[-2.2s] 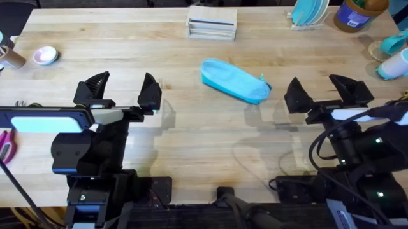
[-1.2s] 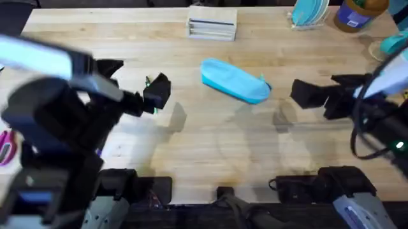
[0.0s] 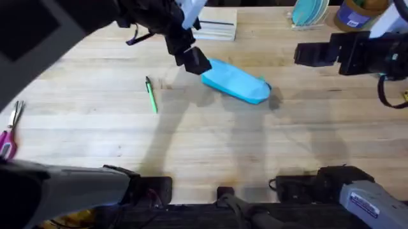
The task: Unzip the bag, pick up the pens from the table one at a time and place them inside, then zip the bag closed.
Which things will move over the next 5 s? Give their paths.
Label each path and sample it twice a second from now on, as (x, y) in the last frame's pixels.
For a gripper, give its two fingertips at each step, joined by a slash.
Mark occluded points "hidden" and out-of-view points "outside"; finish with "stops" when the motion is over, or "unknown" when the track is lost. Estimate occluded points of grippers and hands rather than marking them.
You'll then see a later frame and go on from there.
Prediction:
robot's left gripper: (203, 29)/(212, 60) (215, 37)/(218, 67) (220, 50)/(222, 76) (220, 60)/(221, 74) (220, 67)/(220, 67) stops
robot's right gripper: (299, 52)/(334, 50) (299, 53)/(334, 51) (290, 59)/(322, 58) (290, 59)/(322, 58) (277, 58)/(303, 68) (258, 64)/(279, 78) (248, 70)/(265, 83) (256, 75)/(259, 78) (256, 72)/(256, 72) (258, 57)/(259, 57) (231, 57)/(231, 57)

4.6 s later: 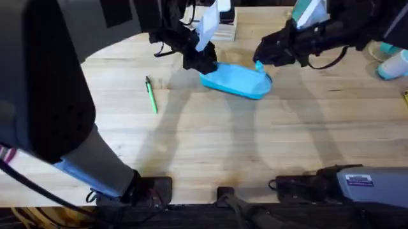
robot's left gripper: (220, 67)/(220, 67) (220, 67)/(220, 67) (217, 65)/(217, 65) (218, 65)/(218, 65) (218, 65)/(218, 65) (218, 54)/(220, 79) (205, 42)/(209, 71) (171, 34)/(181, 68) stops
robot's right gripper: (256, 58)/(256, 58) (225, 59)/(225, 59) (212, 53)/(212, 53) (232, 43)/(252, 57) (256, 36)/(282, 44) (257, 36)/(283, 44) (259, 43)/(286, 49) (244, 61)/(268, 42) (252, 57)/(252, 57) (245, 64)/(245, 64) (245, 63)/(245, 63)

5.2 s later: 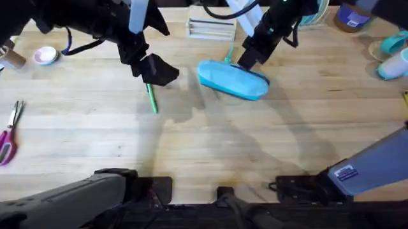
robot's right gripper: (244, 66)/(244, 66) (241, 78)/(241, 78) (238, 81)/(239, 81) (235, 86)/(235, 86) (224, 97)/(237, 82) (224, 97)/(237, 81) (236, 71)/(252, 51) (249, 54)/(269, 27) (250, 53)/(271, 27) (255, 55)/(255, 55) (266, 75)/(266, 75)

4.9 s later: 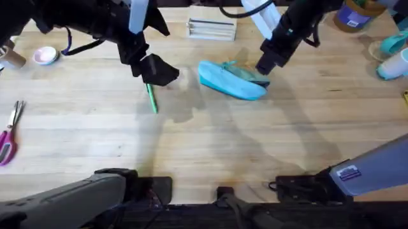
light blue zippered pencil bag: (233, 80) (233, 80) (233, 80) (232, 80) (232, 80) (231, 79) (231, 77) (230, 74) stops
robot's left gripper: (171, 34)/(181, 68) (171, 34)/(181, 68) (171, 34)/(181, 68) (171, 34)/(181, 68) (171, 34)/(181, 68) (171, 34)/(181, 68) (171, 34)/(181, 68) (171, 34)/(181, 68) (171, 34)/(181, 68) (170, 34)/(181, 68) (146, 33)/(176, 47)
robot's right gripper: (263, 71)/(263, 71) (267, 77)/(267, 77) (261, 82)/(261, 82) (251, 83)/(251, 83) (236, 79)/(236, 79) (231, 82)/(231, 82) (229, 75)/(231, 72) (224, 79)/(243, 60) (229, 72)/(249, 52) (262, 36)/(297, 16) (297, 7)/outside

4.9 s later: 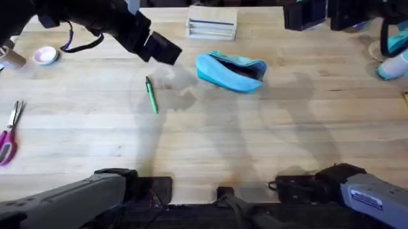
green pen with black tip: (152, 95) (152, 95) (152, 95) (152, 95) (152, 95) (174, 74) (201, 47) (229, 38) (259, 55) (252, 65) (236, 73)
robot's left gripper: (151, 29)/(177, 50) (138, 51)/(170, 53) (133, 73)/(164, 67) (140, 101)/(166, 93) (146, 100)/(160, 95) (156, 102)/(156, 102) (182, 45)/(182, 45) (234, 39)/(234, 39) (257, 57)/(257, 57) (258, 64)/(258, 64) (231, 71)/(231, 71)
robot's right gripper: (294, 10)/outside (300, 4)/outside (300, 5)/outside (300, 4)/outside (300, 4)/outside (300, 3)/outside outside outside outside stops

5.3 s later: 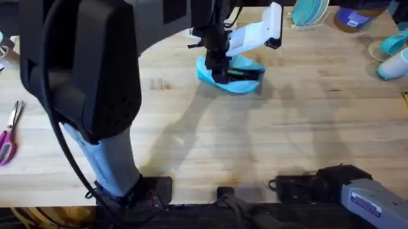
robot's left gripper: (229, 63)/(228, 77) (228, 53)/(229, 79) (193, 3)/(206, 34) (167, 11)/(182, 37) (181, 21)/(186, 46) (193, 34)/(195, 55) (193, 39)/(194, 59) (192, 40)/(193, 60) stops
robot's right gripper: outside outside outside (311, 7)/(353, 9) (263, 6)/(288, 23) (230, 10)/(252, 30) (198, 39)/(222, 52) (197, 42)/(220, 56) (194, 41)/(217, 57) (192, 36)/(215, 53) (191, 42)/(212, 59)

